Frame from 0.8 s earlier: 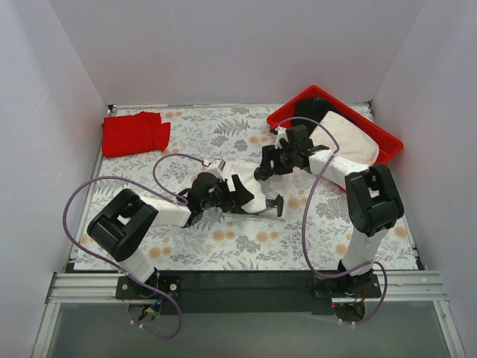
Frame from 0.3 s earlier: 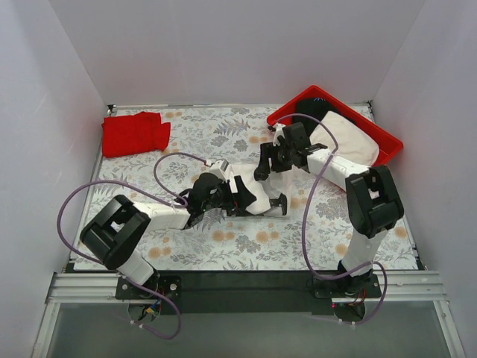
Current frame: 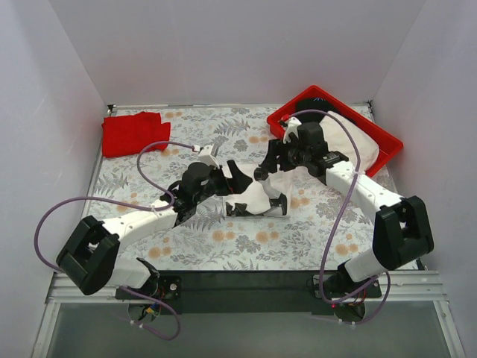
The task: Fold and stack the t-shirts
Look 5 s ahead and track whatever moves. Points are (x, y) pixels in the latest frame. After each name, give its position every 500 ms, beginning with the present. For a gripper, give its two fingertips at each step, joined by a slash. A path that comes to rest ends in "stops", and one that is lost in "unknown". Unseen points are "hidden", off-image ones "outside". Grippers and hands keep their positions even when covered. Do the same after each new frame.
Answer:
white t-shirt with black print: (256, 190) (256, 190) (256, 190) (257, 190) (257, 190) (251, 185) (226, 163) (191, 139) (163, 129) (143, 123) (135, 124)
robot's left gripper: (231, 180)/(251, 179) (217, 196)/(234, 190) (220, 199)/(236, 191) (233, 192)/(249, 186) (246, 193)/(259, 189) (244, 192)/(246, 191) (207, 159)/(210, 159) (181, 136)/(184, 136) (153, 114)/(156, 114) (128, 122)/(131, 122) (120, 125)/(123, 124)
robot's right gripper: (261, 166)/(275, 162) (270, 192)/(285, 188) (276, 199)/(291, 196) (273, 200)/(287, 197) (268, 199)/(283, 196) (268, 201)/(284, 197) (263, 181)/(281, 176) (271, 155)/(288, 152) (266, 156)/(281, 151) (264, 160)/(278, 155) (263, 161)/(278, 157)

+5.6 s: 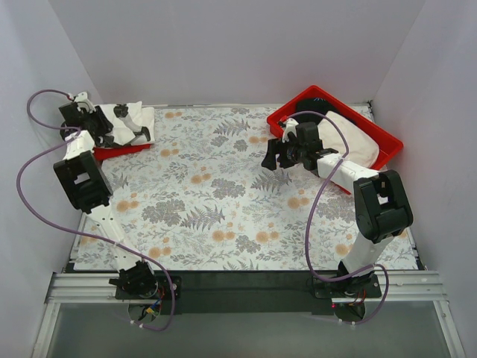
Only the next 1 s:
robot's left gripper: (104, 128)/(112, 125) (92, 126)/(114, 118) (135, 109)/(163, 102)

